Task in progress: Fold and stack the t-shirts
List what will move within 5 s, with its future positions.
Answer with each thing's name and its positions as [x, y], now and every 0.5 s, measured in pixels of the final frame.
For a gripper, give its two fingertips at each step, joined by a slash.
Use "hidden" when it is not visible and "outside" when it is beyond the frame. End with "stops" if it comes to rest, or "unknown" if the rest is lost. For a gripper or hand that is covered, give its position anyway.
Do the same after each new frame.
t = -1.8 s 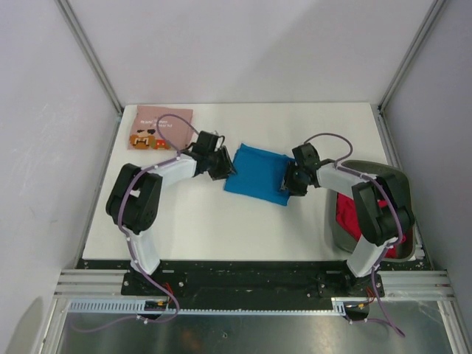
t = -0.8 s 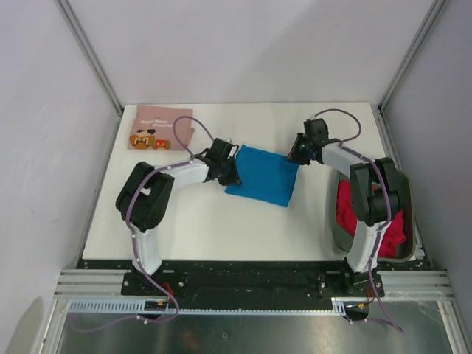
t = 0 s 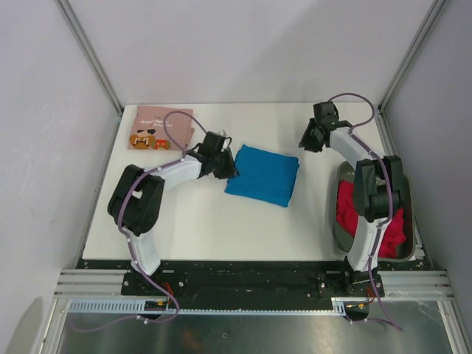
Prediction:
pink printed folded t-shirt: [161, 128] [161, 128] [161, 128] [161, 128] [161, 128] [173, 143] [190, 163] stops
robot's left gripper: [235, 175]/[238, 174] [191, 142]/[196, 139] [182, 148]/[188, 144] [181, 150]/[186, 145] [183, 148]/[183, 148] [188, 171]/[188, 171] [217, 184]/[217, 184] [218, 186]/[222, 184] [224, 187]/[229, 185] [228, 191]/[232, 190] [229, 193]/[233, 192]
robot's right gripper: [300, 146]/[305, 148] [284, 169]/[289, 171] [284, 177]/[289, 179] [284, 179]/[289, 181] [284, 179]/[289, 181] [283, 183]/[288, 185] [288, 187]/[293, 189] [293, 175]/[302, 180] [296, 163]/[305, 169] [293, 159]/[301, 166] [292, 158]/[300, 165]

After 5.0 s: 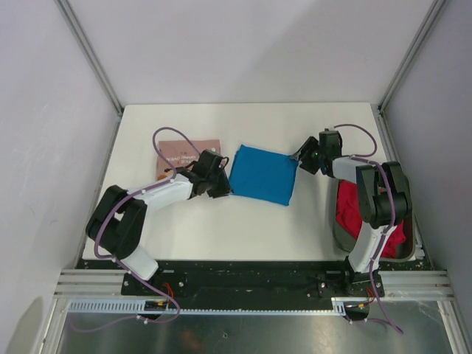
blue folded t-shirt: [263, 174] [263, 174] [263, 174] [265, 173] [265, 173] [265, 173] [266, 173] [267, 173] [256, 163] [235, 146] [217, 144]
robot's left gripper: [229, 193]/[233, 192] [229, 195]/[232, 194] [229, 197]/[233, 196] [228, 199]/[235, 198] [229, 191]/[235, 189] [231, 191]/[236, 189] [235, 189]/[235, 189] [241, 178]/[241, 178] [239, 169]/[239, 169] [211, 153]/[211, 153] [176, 157]/[176, 157]
robot's right gripper: [292, 158]/[300, 165] [291, 157]/[300, 164] [294, 163]/[296, 164] [296, 160]/[296, 160] [297, 160]/[297, 160] [297, 160]/[297, 160] [297, 160]/[297, 160] [286, 153]/[286, 153] [282, 142]/[282, 142] [260, 119]/[260, 119] [224, 125]/[224, 125]

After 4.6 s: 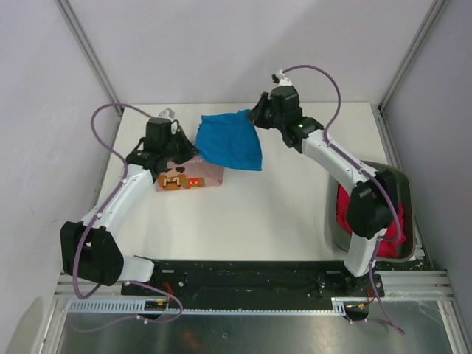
blue folded t-shirt: [229, 141] [211, 146] [193, 150] [189, 151] [189, 155] [188, 161] [188, 161] [188, 162] [188, 162] [187, 162] [176, 155]
pink printed folded t-shirt: [190, 164] [190, 164] [190, 164] [190, 164] [190, 165] [190, 167] [190, 167] [190, 167] [190, 167] [189, 167] [178, 160]
robot's left gripper: [199, 152]/[199, 152] [172, 158]/[172, 158] [160, 162]/[160, 162] [158, 164]/[158, 164] [160, 183]/[160, 183] [154, 183]/[161, 176] [183, 155]/[191, 150] [211, 174]/[218, 172] [220, 178]/[229, 176] [223, 188]/[231, 186] [205, 174]/[211, 171]
robot's right gripper: [249, 116]/[249, 116] [217, 126]/[217, 126] [211, 128]/[211, 128] [209, 126]/[209, 126] [210, 126]/[219, 129] [234, 129]/[246, 134] [256, 142]/[267, 147] [268, 156]/[280, 160] [273, 153]/[284, 157] [277, 153]/[288, 157] [278, 158]/[289, 162]

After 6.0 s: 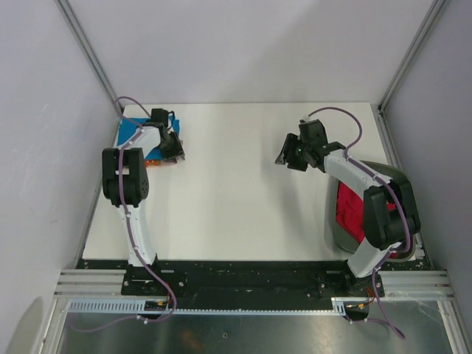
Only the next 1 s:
robot's left gripper: [176, 162]/[183, 159] [170, 160]/[177, 157] [198, 168]/[214, 166]
robot's right gripper: [277, 162]/[288, 166] [280, 164]/[290, 167] [288, 155]/[302, 160]

